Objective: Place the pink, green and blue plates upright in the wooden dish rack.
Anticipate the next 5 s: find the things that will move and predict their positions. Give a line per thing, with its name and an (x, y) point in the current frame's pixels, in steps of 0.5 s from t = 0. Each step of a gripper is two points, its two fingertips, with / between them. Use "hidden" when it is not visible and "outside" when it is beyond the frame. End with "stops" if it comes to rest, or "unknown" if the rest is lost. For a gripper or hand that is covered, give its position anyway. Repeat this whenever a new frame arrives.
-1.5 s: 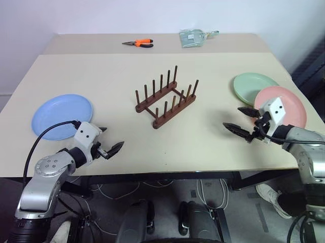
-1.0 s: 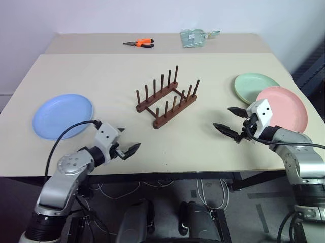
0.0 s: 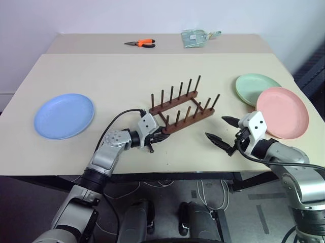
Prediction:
wooden dish rack: (183, 107) (187, 108) (190, 108) (187, 100) stops
pink plate: (281, 112) (281, 112) (281, 112) (281, 112) (281, 112) (285, 110) (243, 32) (225, 58) (223, 65) (219, 71) (219, 77)
left gripper: (166, 128)/(170, 135) (169, 132)/(172, 137) (172, 137)/(174, 140) (165, 121)/(166, 123) (162, 126)/(165, 129) (168, 124)/(170, 127) (166, 123)/(168, 127) (165, 124)/(167, 128) (164, 125)/(167, 128) stops
right gripper: (221, 117)/(205, 133) (218, 121)/(209, 130) (215, 125)/(213, 128) (212, 115)/(211, 117) (262, 117)/(251, 127) (266, 116)/(263, 120) (246, 34)/(242, 37) (227, 56)/(224, 57) (227, 58)/(224, 59) (226, 58)/(223, 60) (231, 62)/(229, 64)

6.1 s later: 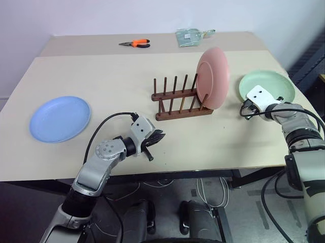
green plate: (267, 89) (281, 58) (248, 34) (185, 44) (186, 62) (191, 77) (193, 79) (196, 80) (194, 80) stops
blue plate: (60, 119) (60, 119) (60, 119) (60, 119) (60, 119) (60, 119) (61, 117) (71, 101) (93, 75) (112, 66) (123, 63)
left gripper: (163, 131)/(166, 134) (162, 131)/(165, 134) (160, 130)/(163, 133) (157, 127)/(159, 131) (158, 129)/(160, 132) (115, 110)/(131, 113) (58, 101)/(75, 98) (59, 114)/(60, 110) (68, 86)/(65, 80) (85, 73)/(83, 67) (91, 78)/(92, 74)
right gripper: (253, 96)/(251, 99) (266, 72)/(263, 75) (242, 43)/(239, 45) (194, 36)/(191, 38) (193, 53)/(190, 55) (209, 40)/(193, 53) (202, 40)/(187, 69) (170, 75)/(161, 107) (152, 79)/(146, 110) (125, 84)/(125, 104) (129, 86)/(130, 90)

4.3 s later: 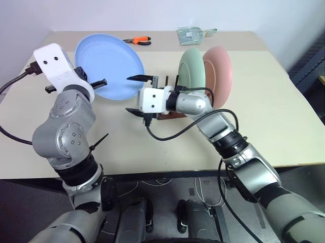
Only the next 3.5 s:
blue plate: (109, 66) (116, 64) (133, 60) (151, 56) (163, 56) (165, 66) (167, 76) (169, 82)
left gripper: (82, 74)/(80, 68) (89, 71)/(87, 66) (95, 89)/(100, 87) (100, 106)/(113, 109) (105, 116)/(123, 122) (109, 116)/(126, 123) (112, 117)/(129, 124) (116, 116)/(133, 125)
right gripper: (126, 78)/(125, 109) (123, 92)/(125, 96) (138, 78)/(138, 81) (152, 64)/(150, 67) (170, 59)/(165, 61) (205, 70)/(196, 78) (240, 82)/(226, 95) (264, 103)/(248, 116)

